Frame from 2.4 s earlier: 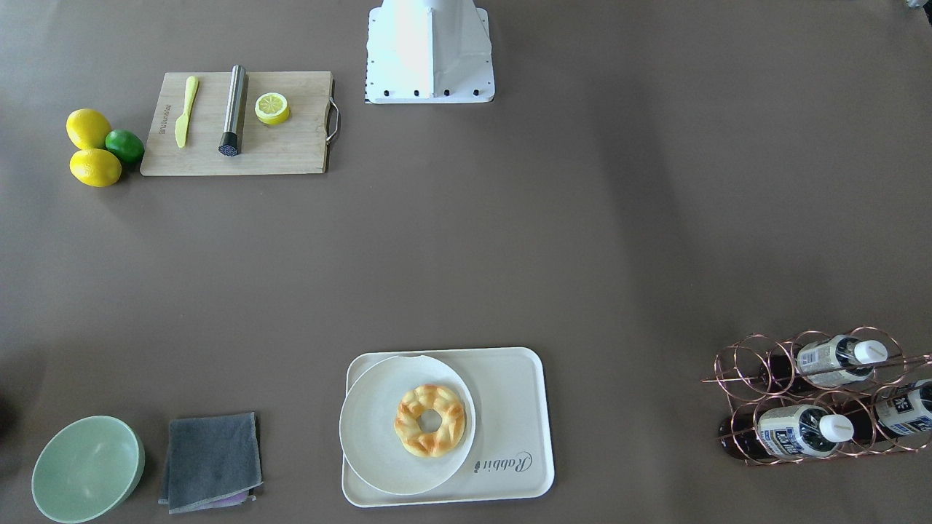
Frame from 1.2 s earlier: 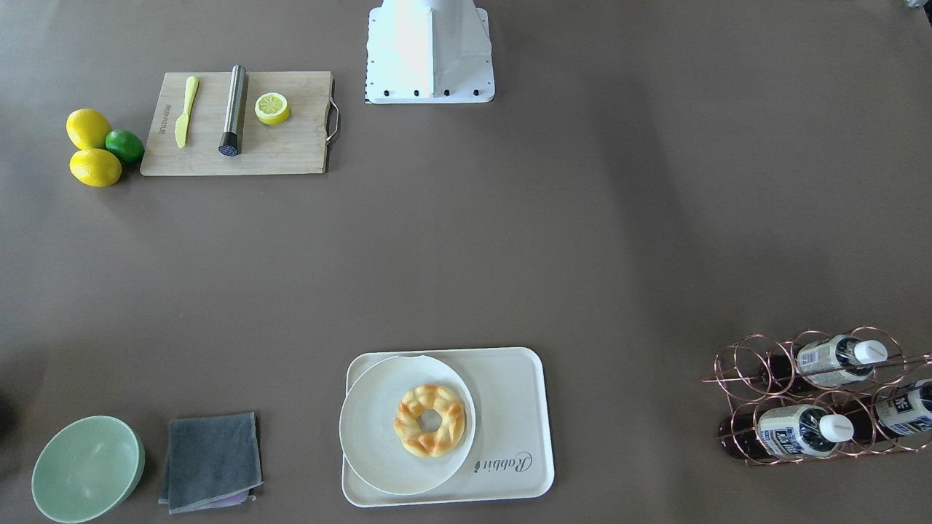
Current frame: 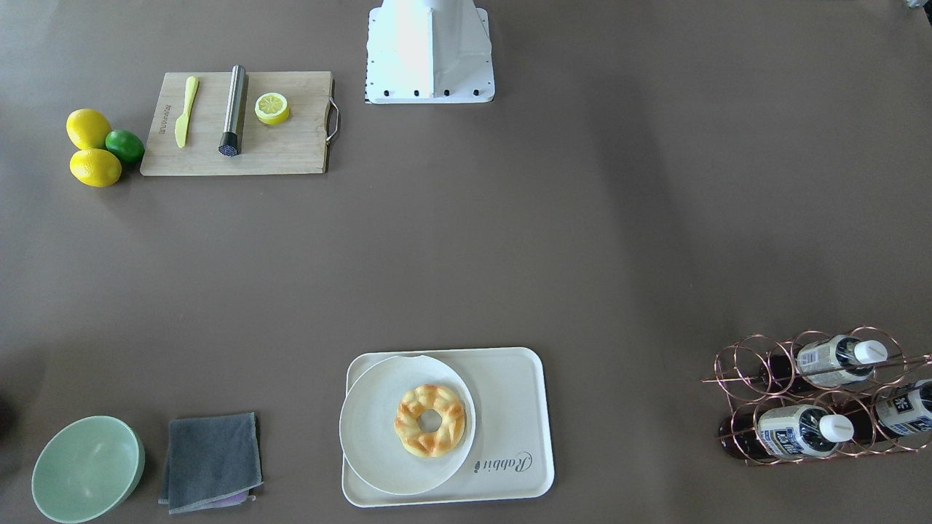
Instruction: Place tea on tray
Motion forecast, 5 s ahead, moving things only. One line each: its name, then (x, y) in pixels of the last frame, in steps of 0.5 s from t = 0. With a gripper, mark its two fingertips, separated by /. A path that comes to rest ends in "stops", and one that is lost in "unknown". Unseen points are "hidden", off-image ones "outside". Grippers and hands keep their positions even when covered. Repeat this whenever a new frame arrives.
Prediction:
robot's left gripper: outside outside outside outside outside outside outside/(908, 214) (905, 269)/(843, 263) (891, 322)/(824, 315) (891, 336)/(827, 329) (890, 347)/(837, 342)

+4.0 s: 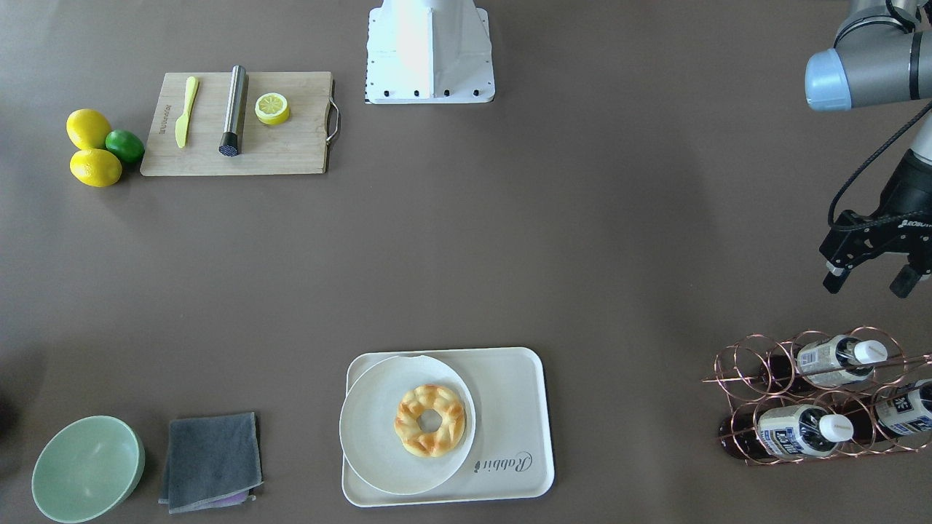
tea bottle with white cap: (817, 364) (817, 364) (817, 364) (817, 364) (819, 364) (835, 355) (852, 347) (833, 304) (793, 257) (518, 204) (484, 196)
robot's left gripper: (891, 319)/(825, 313) (891, 335)/(827, 328) (889, 346)/(835, 341) (898, 353)/(850, 349) (887, 355)/(856, 353) (894, 355)/(868, 354) outside outside (740, 182)/(711, 185) (541, 163)/(517, 167) (468, 147)/(446, 150)
robot's right gripper: outside outside outside outside outside outside outside outside outside (94, 228)/(30, 251) (198, 224)/(134, 244)

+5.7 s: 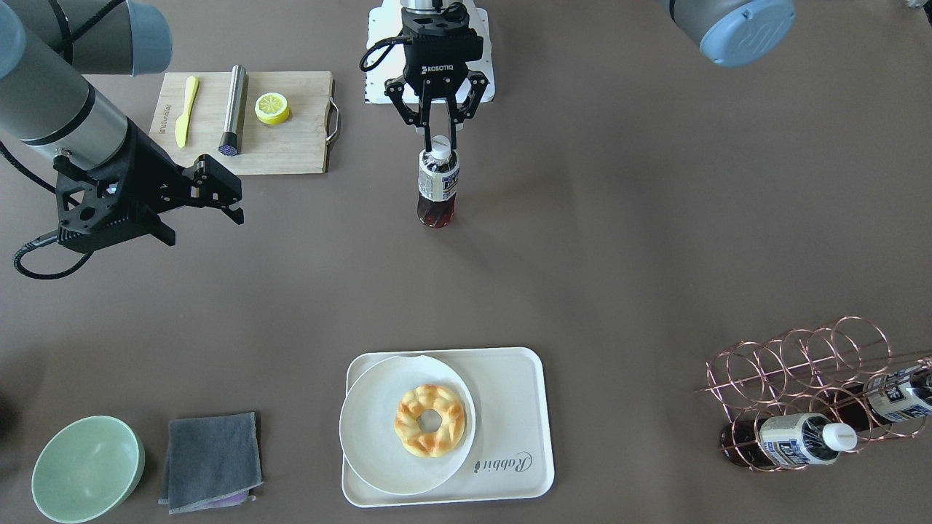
tea bottle with white cap: (437, 185) (438, 185) (437, 184) (436, 184) (435, 183) (435, 183) (436, 183) (436, 184) (437, 185) (441, 189) (454, 205)
robot's left gripper: (452, 146)/(431, 148) (452, 147)/(432, 149) (462, 138)/(420, 142) (530, 138)/(466, 139) (625, 173)/(559, 168) (663, 192)/(596, 186) (677, 198)/(610, 191) (680, 200)/(615, 193) (676, 200)/(612, 193) (671, 206)/(607, 200) (694, 196)/(631, 190)
robot's right gripper: (240, 221)/(177, 241) (249, 220)/(187, 240) (278, 211)/(216, 232) (355, 184)/(294, 199) (418, 149)/(362, 158) (449, 129)/(395, 134) (457, 135)/(410, 136) (459, 148)/(416, 150) (457, 150)/(426, 151) (451, 151)/(430, 152) (461, 160)/(437, 161)

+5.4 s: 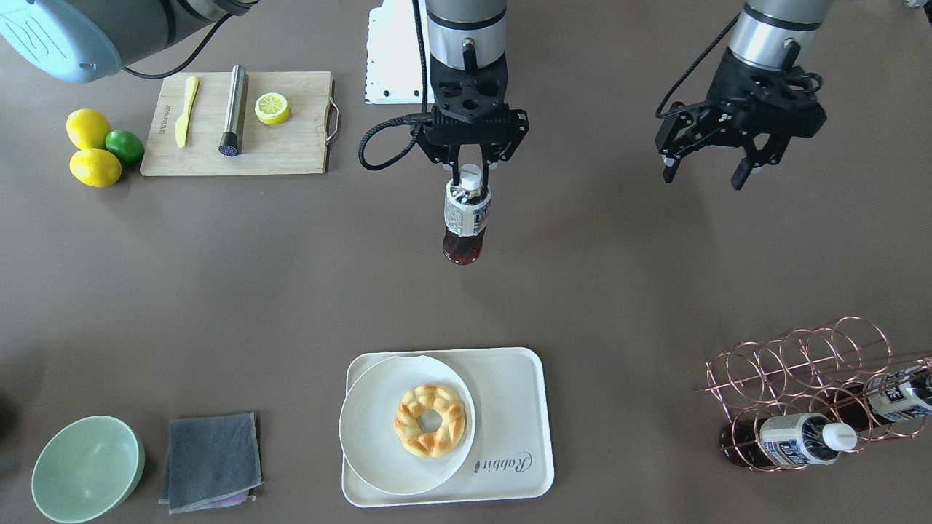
tea bottle with white cap: (466, 218) (492, 284) (505, 352) (510, 397) stops
robot's left gripper: (777, 179)/(713, 171) (872, 161)/(812, 149) (889, 153)/(830, 141) (890, 153)/(832, 141) (892, 152)/(833, 141) (894, 151)/(836, 141) (917, 152)/(858, 141) outside/(905, 130) outside outside outside
robot's right gripper: (502, 207)/(477, 208) (532, 304)/(505, 303) (548, 373)/(520, 371) (537, 392)/(510, 391) (541, 392)/(508, 390) (576, 381)/(503, 379) (476, 352)/(396, 361) (274, 333)/(198, 348) (47, 237)/outside outside outside

